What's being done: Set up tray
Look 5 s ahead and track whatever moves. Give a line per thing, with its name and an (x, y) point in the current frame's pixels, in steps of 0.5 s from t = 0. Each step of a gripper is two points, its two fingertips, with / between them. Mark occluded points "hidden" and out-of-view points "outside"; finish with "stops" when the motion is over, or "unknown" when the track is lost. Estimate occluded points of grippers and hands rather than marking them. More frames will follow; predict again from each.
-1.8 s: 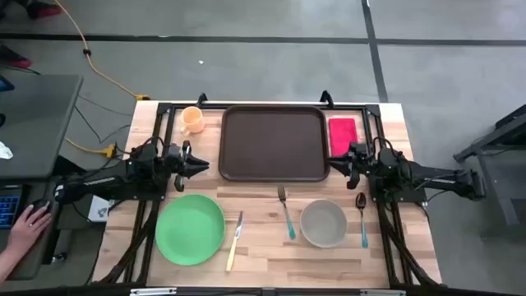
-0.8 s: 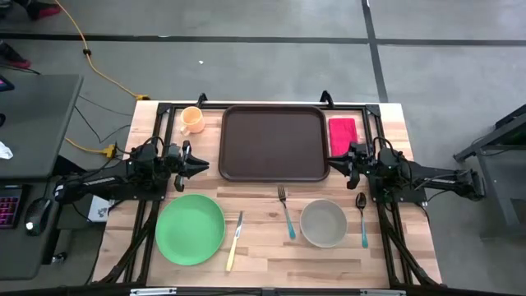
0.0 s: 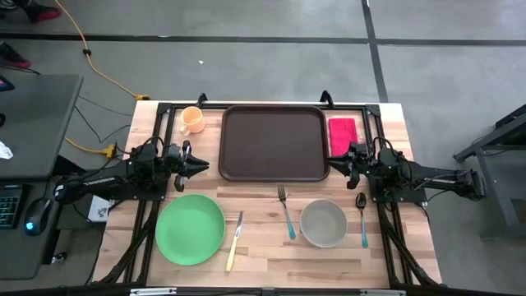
robot's left gripper: (210, 165)/(209, 169) (210, 165)/(209, 169) (210, 165)/(209, 169) (208, 159)/(207, 162) (194, 132)/(194, 134) (195, 128)/(196, 130) (202, 128)/(205, 129) (191, 120)/(195, 121) (185, 116)/(188, 115) (185, 116)/(188, 115) (185, 108)/(188, 106)
robot's right gripper: (327, 162)/(327, 160) (327, 162)/(327, 160) (327, 162)/(327, 160) (327, 159)/(327, 157) (328, 155)/(328, 154) (329, 154)/(329, 152) stops

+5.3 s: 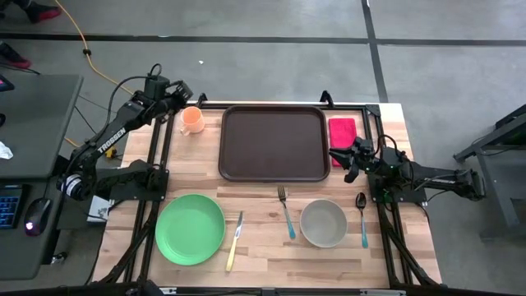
robot's left gripper: (185, 101)/(188, 99) (196, 97)/(198, 94) (201, 104)/(204, 102) (199, 111)/(203, 110) (203, 115)/(207, 114) (199, 116)/(203, 116) (198, 119)/(202, 118) (198, 119)/(202, 119) (201, 121)/(205, 121) (196, 114)/(200, 114) (197, 119)/(201, 119)

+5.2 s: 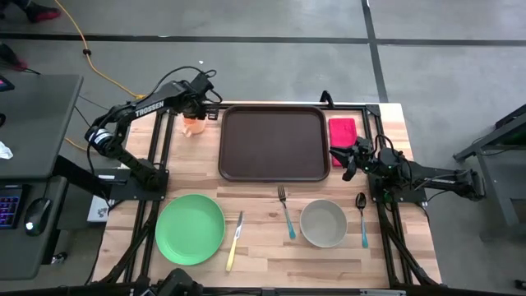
peach mug: (193, 122) (193, 122) (193, 122) (193, 122) (193, 122) (192, 123) (192, 123) (192, 118) (202, 117) (213, 116) (219, 118)
robot's left gripper: (198, 115)/(202, 115) (198, 117)/(203, 117) (199, 118)/(203, 118) (199, 119)/(203, 120) (199, 119)/(202, 119) (201, 119)/(201, 119) (200, 120)/(200, 120) (200, 113)/(201, 113) (213, 111)/(213, 111) (219, 113)/(219, 113) (225, 114)/(225, 114)

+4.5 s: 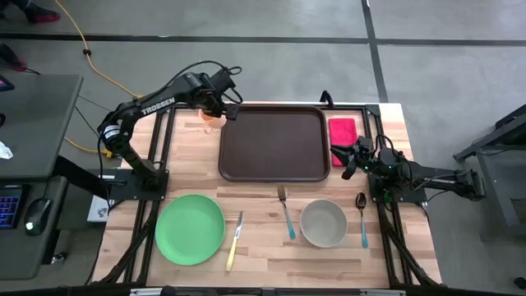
peach mug: (213, 116) (219, 118) (228, 102) (230, 100) (228, 97) (233, 105) (234, 108) (235, 109) (236, 112) stops
robot's left gripper: (219, 113)/(219, 113) (225, 114)/(225, 114) (233, 97)/(233, 97) (236, 97)/(237, 97) (235, 94)/(235, 94) (240, 103)/(240, 103) (243, 106)/(243, 106) (243, 106)/(243, 106) (244, 107)/(244, 107) (245, 113)/(245, 113) (246, 113)/(246, 113)

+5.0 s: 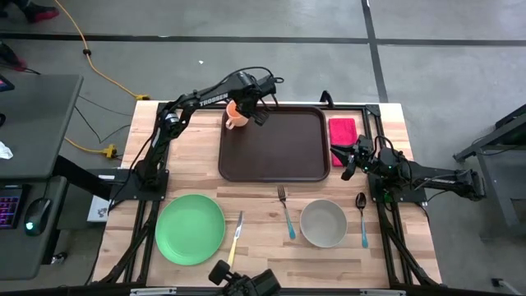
robot's left gripper: (246, 113)/(246, 113) (246, 114)/(246, 114) (245, 113)/(246, 113) (245, 113)/(246, 113) (245, 113)/(246, 113) (245, 113)/(246, 113) (243, 112)/(247, 114) (242, 112)/(246, 115) (241, 112)/(247, 116) (241, 109)/(247, 113) (239, 105)/(245, 109)

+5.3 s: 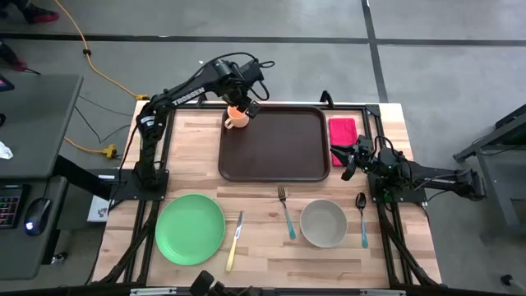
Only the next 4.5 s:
robot's left gripper: (236, 102)/(243, 107) (229, 102)/(236, 107) (224, 105)/(231, 110) (221, 117)/(228, 122) (224, 135)/(231, 140) (200, 151)/(208, 154) (188, 162)/(196, 165) (187, 171)/(194, 174) (187, 175)/(193, 179) (186, 182)/(191, 188)

